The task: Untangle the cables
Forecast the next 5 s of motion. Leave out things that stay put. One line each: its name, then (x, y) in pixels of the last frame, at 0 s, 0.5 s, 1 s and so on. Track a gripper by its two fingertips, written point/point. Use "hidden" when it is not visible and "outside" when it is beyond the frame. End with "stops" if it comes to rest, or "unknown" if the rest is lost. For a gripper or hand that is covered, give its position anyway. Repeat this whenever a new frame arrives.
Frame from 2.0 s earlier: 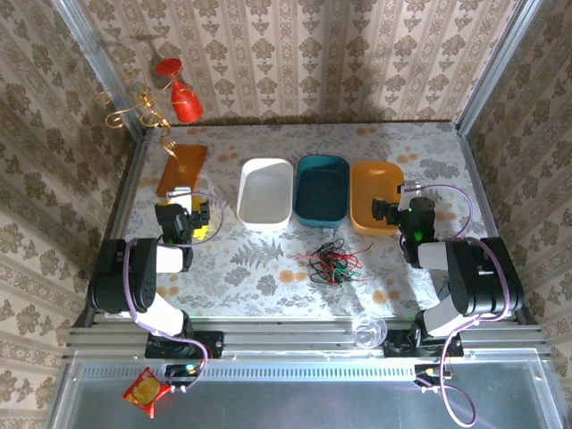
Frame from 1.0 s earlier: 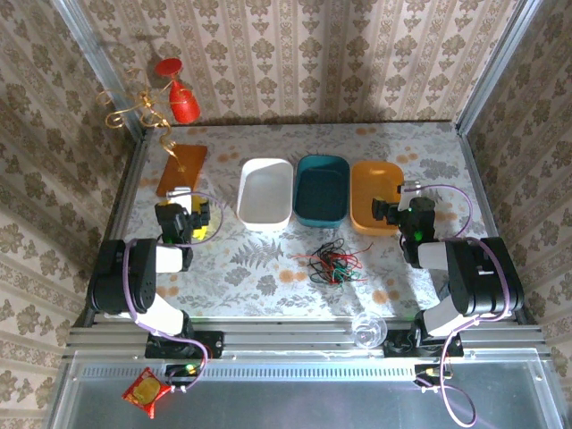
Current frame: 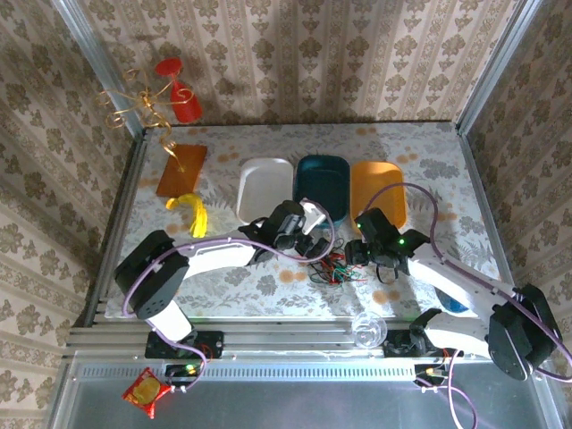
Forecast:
red cable: (344, 257) (344, 257) (346, 252) (353, 245) (355, 243) (358, 241) (369, 234) (394, 219) (418, 204) (386, 194) (371, 212)
red cable: (329, 263) (329, 263) (329, 264) (338, 265) (341, 265) (345, 266) (342, 265) (331, 262) (319, 259) stops
red cable: (336, 266) (336, 266) (335, 264) (340, 263) (342, 263) (345, 264) (342, 263) (330, 260) (317, 257) (318, 256) (319, 253)
black cable: (327, 263) (327, 263) (328, 262) (331, 259) (331, 260) (331, 261) (325, 262) (312, 264) (299, 265) (301, 264) (303, 262)
black cable: (329, 256) (329, 256) (330, 255) (336, 254) (338, 254) (341, 255) (338, 254) (326, 253) (314, 252) stops
black cable: (327, 266) (327, 266) (330, 266) (337, 264) (339, 263) (342, 263) (339, 262) (328, 261) (317, 259) stops
green cable: (340, 271) (340, 270) (344, 267) (353, 257) (354, 257) (355, 256) (351, 253) (341, 246) (330, 240) stops
robot's left gripper: (306, 220)/(328, 241) (320, 231)/(337, 255) (325, 242)/(334, 258) (325, 250)/(325, 251) (315, 241)/(327, 261) (342, 231)/(353, 256) (340, 242)/(348, 260) (333, 251)/(333, 252) (313, 254)/(313, 255) (312, 246)/(313, 247) (311, 242)/(312, 243)
robot's right gripper: (351, 253)/(367, 252) (354, 258)/(355, 258) (356, 244)/(357, 244) (383, 224)/(384, 224) (378, 226)/(378, 226) (369, 227)/(370, 227) (380, 212)/(380, 212) (405, 203)/(405, 204) (435, 192)/(436, 193) (399, 171)/(400, 171) (382, 202)/(382, 202)

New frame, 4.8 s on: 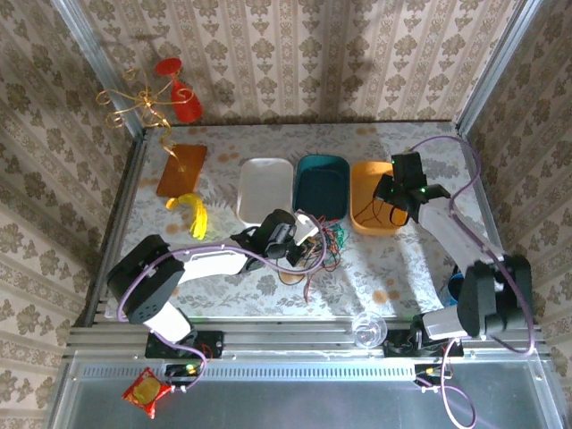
red cable: (322, 256) (322, 256) (322, 256) (322, 256) (322, 256) (325, 253) (332, 245) (349, 229) (377, 197) (402, 167) (387, 170)
robot's left gripper: (311, 241)/(312, 242) (311, 242)/(312, 243) (311, 242)/(312, 243) (311, 243)/(312, 244) (312, 243)/(313, 244) (313, 246)/(314, 247) (320, 239)/(321, 240) (305, 249)/(306, 250) (300, 254)/(301, 254) stops
robot's right gripper: (386, 189)/(387, 189) (380, 207)/(384, 209) (375, 181)/(390, 185) (331, 215)/(342, 216) (330, 220)/(341, 224) (334, 225)/(334, 225) (348, 220)/(349, 220) (376, 205)/(377, 205) (400, 184)/(400, 185) (423, 150)/(424, 150) (400, 157)/(401, 157)

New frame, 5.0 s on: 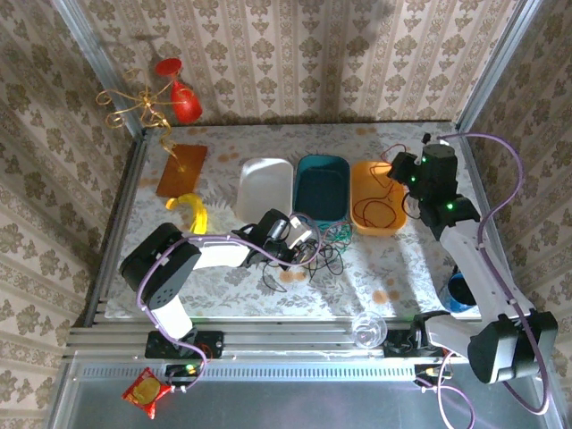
red cable: (387, 170) (374, 198) (375, 185) (375, 186) (374, 202) stops
red cable: (320, 242) (320, 242) (321, 242) (322, 242) (322, 242) (322, 242) (322, 242) (326, 236) (355, 204) (378, 175) (401, 133)
robot's right gripper: (400, 157)/(401, 157) (376, 185)/(376, 185) (383, 153)/(384, 153) (388, 191)/(389, 191) (386, 203)/(394, 208) (389, 184)/(404, 193) (347, 226)/(359, 229) (347, 235)/(348, 235) (378, 169)/(379, 169) (422, 139)/(423, 140) (437, 107)/(438, 108)

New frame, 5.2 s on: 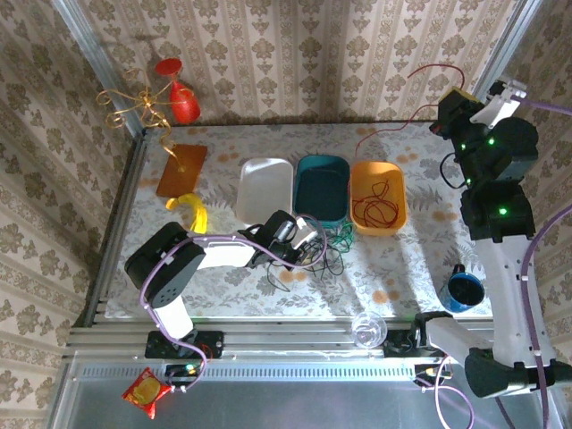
red cable: (413, 112) (408, 138) (382, 183) (373, 191) stops
black cable: (299, 261) (299, 261) (299, 261) (299, 261) (299, 261) (299, 261) (299, 260) (302, 256) (316, 240) (350, 198) (374, 179)
robot's right gripper: (452, 89)/(453, 90) (448, 99)/(449, 99) (407, 166)/(408, 167) (389, 199)/(389, 199) (382, 202)/(395, 208) (361, 195)/(375, 198) (327, 248)/(339, 247) (332, 241)/(333, 241) (355, 180)/(355, 180) (376, 139)/(377, 139) (387, 111)/(388, 111)

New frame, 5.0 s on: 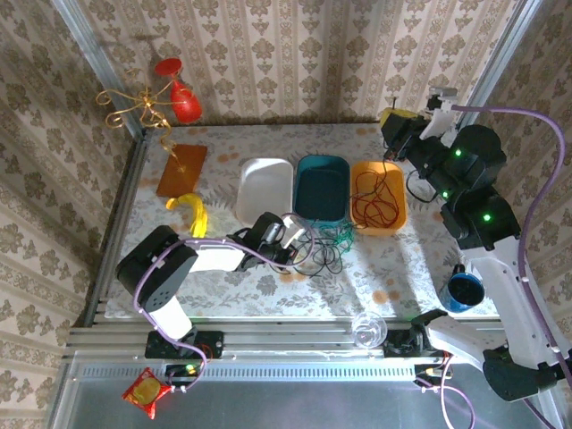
black cable: (374, 179) (379, 143) (336, 143) (322, 186) (318, 186) stops
black cable: (313, 252) (313, 252) (313, 252) (313, 252) (311, 251) (311, 251) (311, 251) (311, 251) (311, 247) (323, 218) (340, 179)
robot's right gripper: (387, 111)/(388, 111) (392, 63)/(393, 63) (349, 75)/(350, 75) (324, 173)/(324, 173) (315, 185)/(322, 187) (314, 181)/(327, 183) (323, 231)/(337, 232) (324, 238)/(337, 239) (326, 234)/(326, 234) (343, 186)/(344, 186) (381, 148)/(382, 148)

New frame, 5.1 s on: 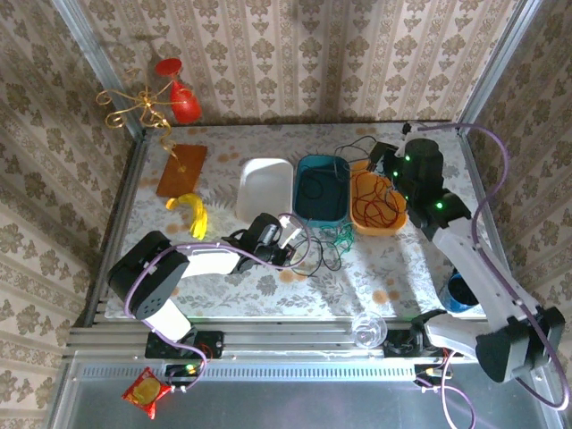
black cable: (345, 168) (331, 178) (325, 189) stops
black cable: (316, 256) (316, 256) (316, 256) (316, 256) (316, 256) (314, 257) (312, 258) (310, 258) (310, 258) (310, 253) (311, 243)
robot's right gripper: (376, 146)/(377, 146) (343, 174)/(344, 175) (337, 177)/(349, 179) (325, 245)/(336, 244) (327, 248)/(337, 247) (329, 255)/(339, 253) (323, 253)/(332, 250) (322, 254)/(331, 251) (324, 251)/(328, 250) (321, 240)/(322, 240) (340, 207)/(340, 207)

